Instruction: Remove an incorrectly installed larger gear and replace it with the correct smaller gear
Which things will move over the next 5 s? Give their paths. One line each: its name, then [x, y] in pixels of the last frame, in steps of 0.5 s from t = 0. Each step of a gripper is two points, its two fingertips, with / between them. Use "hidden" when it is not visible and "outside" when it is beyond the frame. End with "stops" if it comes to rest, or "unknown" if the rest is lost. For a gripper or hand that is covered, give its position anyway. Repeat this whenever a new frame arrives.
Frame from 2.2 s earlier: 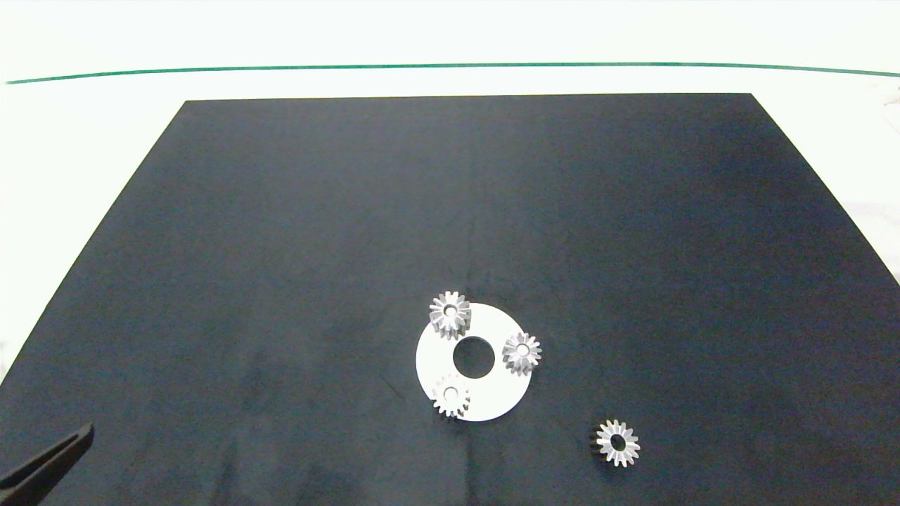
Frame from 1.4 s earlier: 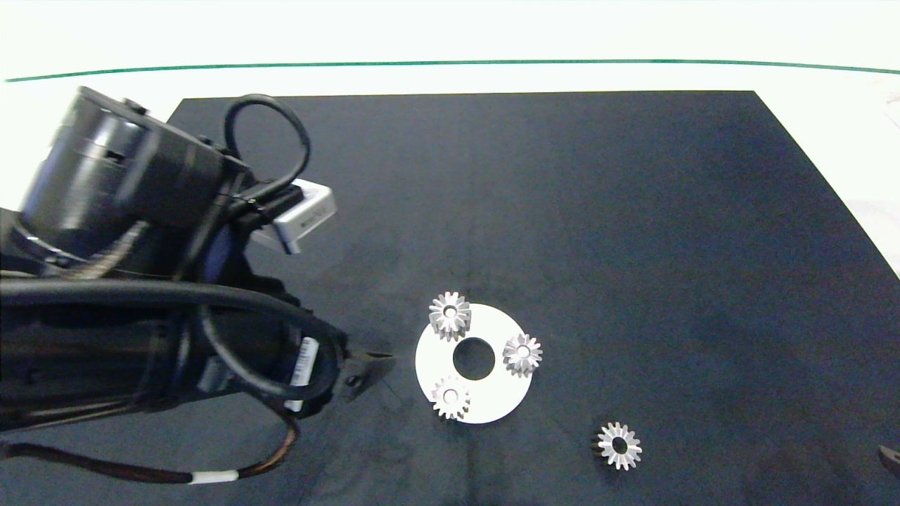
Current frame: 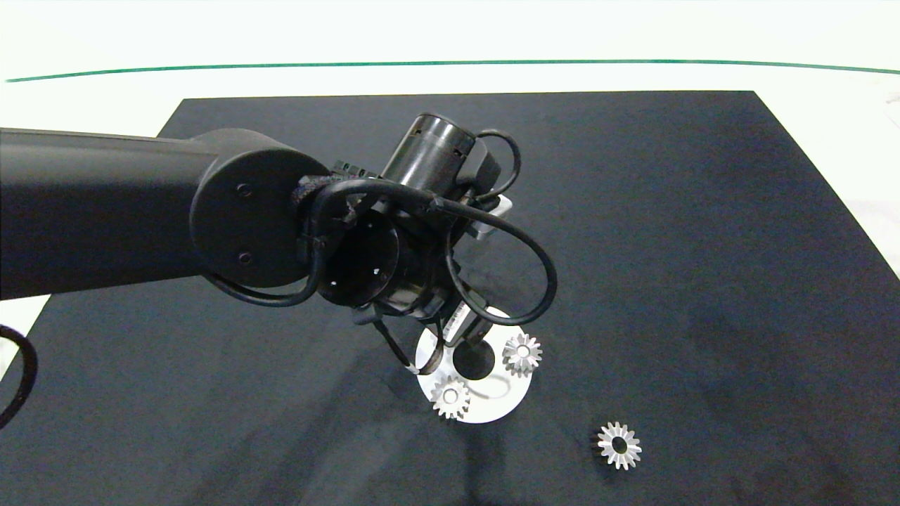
robot's left gripper: [420, 269]/[480, 324] [410, 276]/[469, 327] [419, 290]/[470, 336] [430, 292]/[472, 331] [432, 298]/[464, 330] [435, 299]/[459, 322] [436, 307]/[451, 322] [432, 299]/[447, 313] [404, 302]/[420, 316] [369, 321]/[385, 334] [334, 328]/[350, 340]
robot's right gripper: outside outside outside outside outside outside outside outside outside stops

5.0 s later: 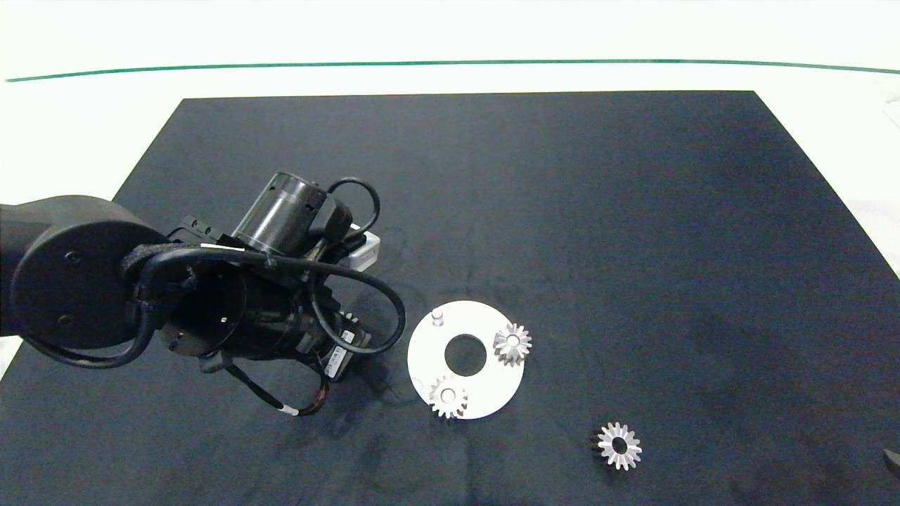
robot's left gripper: [334, 328]/[350, 340] [308, 321]/[371, 364] [275, 290]/[346, 329] [81, 264]/[191, 288] outside/[88, 253] outside/[36, 236] outside/[16, 232] outside/[25, 237] outside/[30, 242] outside/[38, 248] outside/[45, 252]
robot's right gripper: [899, 447]/outside [895, 451]/outside [897, 454]/outside [854, 466]/outside [719, 465]/[765, 365] [643, 475]/[679, 374] [609, 487]/[641, 391] [591, 492]/[621, 397] [592, 483]/[619, 400] [595, 473]/[617, 408] [603, 462]/[621, 411]

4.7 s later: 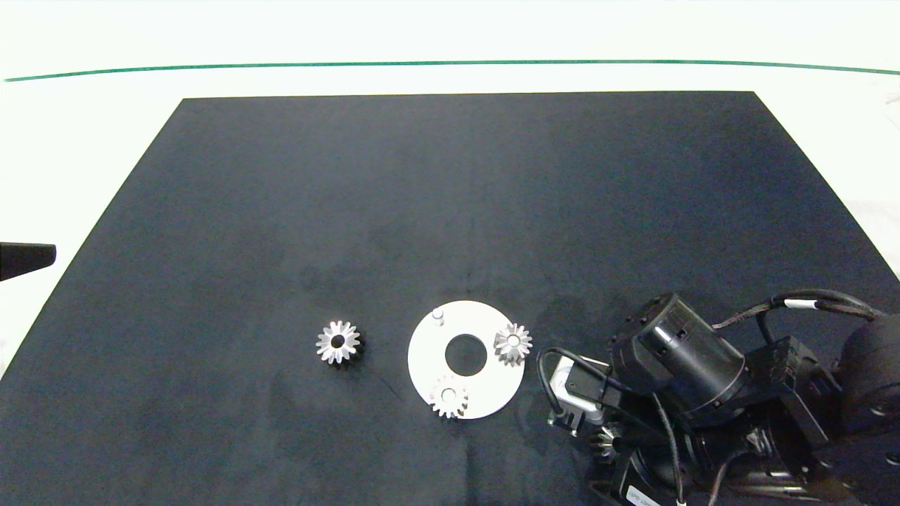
smaller silver gear: [613, 443] [614, 441] [615, 440] [614, 435] [592, 385] [569, 337] [540, 326] [517, 318] hidden hidden hidden
robot's left gripper: outside/[43, 252] outside/[45, 253] outside/[48, 257] outside/[54, 261] stops
robot's right gripper: [598, 469]/[619, 409] [603, 460]/[620, 414] [607, 453]/[618, 420] [615, 438]/[622, 419] [587, 386]/[595, 371] [567, 332]/[576, 317] [541, 297]/[550, 283] [506, 328]/[515, 314] [498, 344]/[507, 330] [494, 342]/[503, 328] [469, 312]/[481, 298]

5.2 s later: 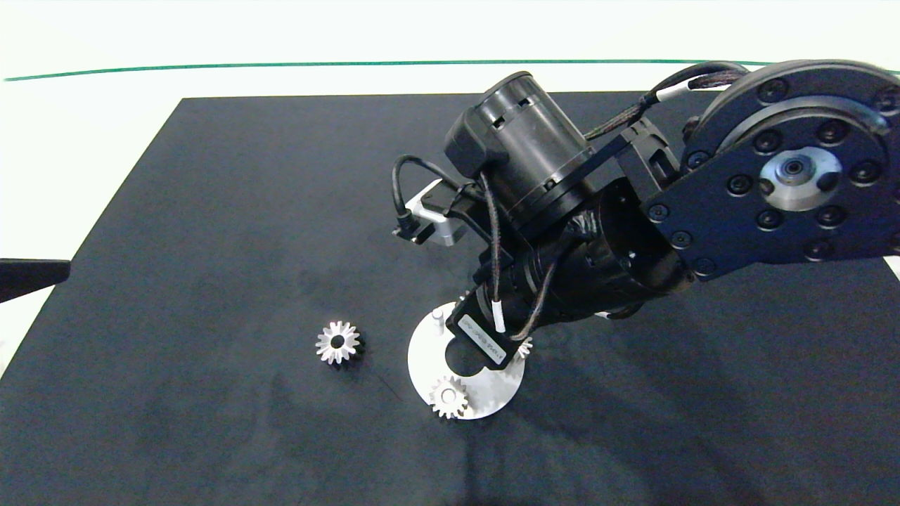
robot's right gripper: [469, 310]/[480, 297] [459, 326]/[470, 314] [457, 326]/[468, 313] [450, 312]/[462, 300] [448, 319]/[459, 308] [447, 320]/[458, 308] [440, 309]/[452, 298] [444, 304]/[455, 294] [437, 307]/[448, 297] [433, 307]/[444, 296] [430, 305]/[441, 294]

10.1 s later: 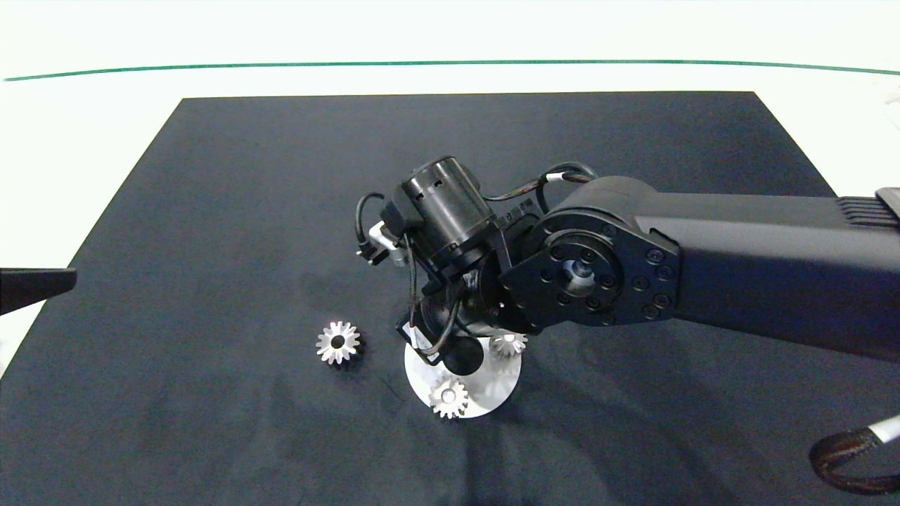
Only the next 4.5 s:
robot's left gripper: outside/[64, 275] outside/[64, 275] outside/[65, 276] outside/[66, 277] outside/[69, 280] outside/[69, 280] outside/[68, 280] outside/[66, 279] outside/[57, 253] outside
robot's right gripper: [431, 311]/[442, 300] [406, 335]/[464, 280] [408, 328]/[467, 274] [421, 310]/[484, 255] [432, 293]/[495, 242] [429, 291]/[491, 242] [428, 297]/[489, 247] [427, 297]/[487, 247] [473, 289]/[539, 236] [669, 283]/[768, 226]

